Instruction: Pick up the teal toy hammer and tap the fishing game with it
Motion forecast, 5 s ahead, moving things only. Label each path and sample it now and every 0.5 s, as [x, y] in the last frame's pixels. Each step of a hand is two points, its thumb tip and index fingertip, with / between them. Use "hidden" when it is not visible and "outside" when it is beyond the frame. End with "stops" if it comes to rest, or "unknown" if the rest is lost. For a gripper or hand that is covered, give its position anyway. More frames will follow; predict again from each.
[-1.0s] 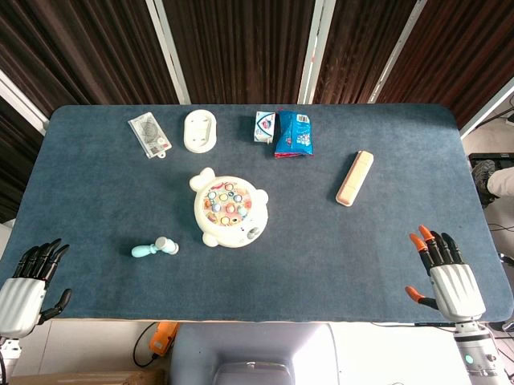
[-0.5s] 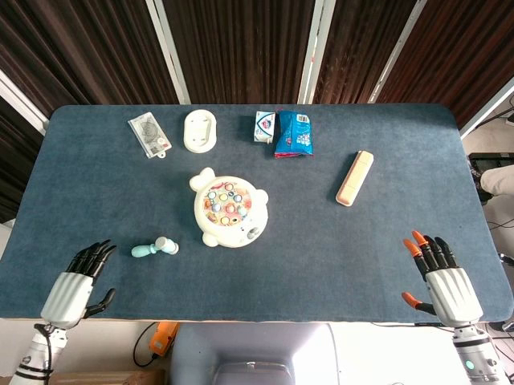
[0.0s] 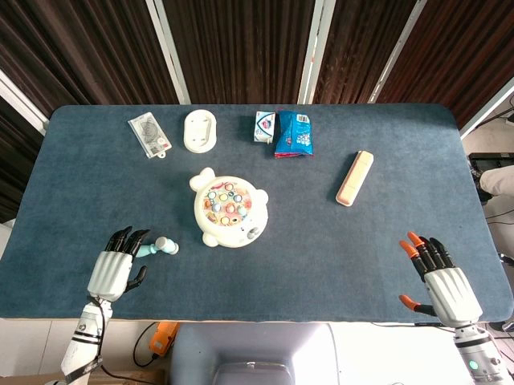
teal toy hammer: [157, 248] [157, 248] [157, 248] [157, 248] [159, 247] [160, 247] [162, 248] [161, 245] [157, 235] [175, 212] [198, 210]
left robot hand: [145, 267]/[149, 230] [147, 256]/[149, 228] [148, 255]/[151, 233] [153, 253]/[155, 234] [154, 253]/[156, 234] [155, 254]/[156, 236] [158, 254]/[159, 238] [160, 252]/[158, 237] [155, 243]/[152, 226] [171, 221]/[171, 202] [193, 219]/[193, 200]

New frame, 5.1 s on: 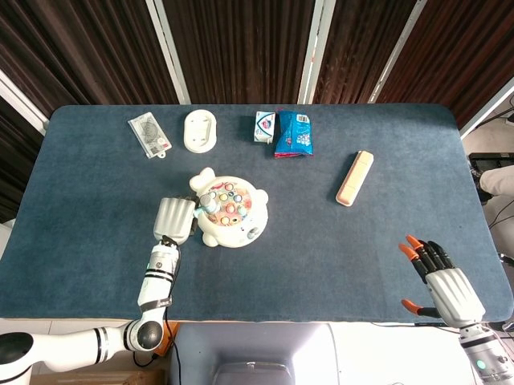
teal toy hammer: [201, 209] [204, 208] [208, 206] [215, 209] [218, 211] [200, 214] [166, 230] [166, 241] [164, 244] stops
left robot hand: [196, 219]/[196, 200] [199, 217]/[200, 198] [204, 215]/[206, 196] [211, 218]/[213, 198] [213, 220]/[215, 200] [196, 224]/[197, 205] [163, 239]/[163, 221] [162, 249]/[164, 231] [160, 252]/[163, 234] [158, 252]/[163, 232] [153, 253]/[163, 225]

